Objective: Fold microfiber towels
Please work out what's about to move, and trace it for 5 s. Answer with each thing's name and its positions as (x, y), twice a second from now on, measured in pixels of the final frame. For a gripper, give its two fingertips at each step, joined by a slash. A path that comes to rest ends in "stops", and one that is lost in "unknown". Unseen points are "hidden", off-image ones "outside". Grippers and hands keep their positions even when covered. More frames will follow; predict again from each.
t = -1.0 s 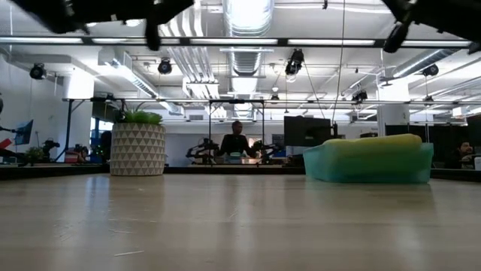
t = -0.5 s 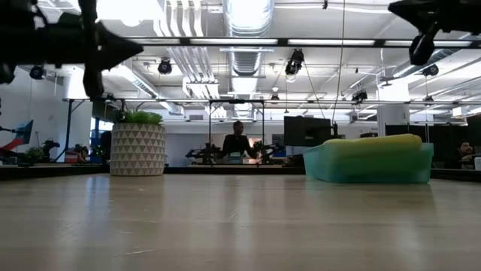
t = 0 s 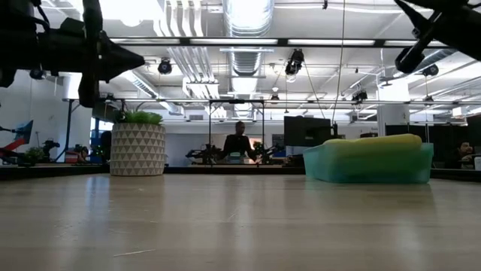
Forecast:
robot's left gripper: (144, 61)/(144, 61) (148, 63)/(148, 63) (153, 55)/(153, 55) (112, 6)/(112, 6) (112, 83)/(112, 83) (114, 95)/(114, 95) (117, 96)/(117, 96) stops
robot's right gripper: (392, 0)/(392, 0) (396, 17)/(396, 18) (397, 58)/(397, 58) (410, 53)/(410, 53) (417, 107)/(417, 107) (379, 76)/(379, 76) (386, 75)/(386, 75) stops

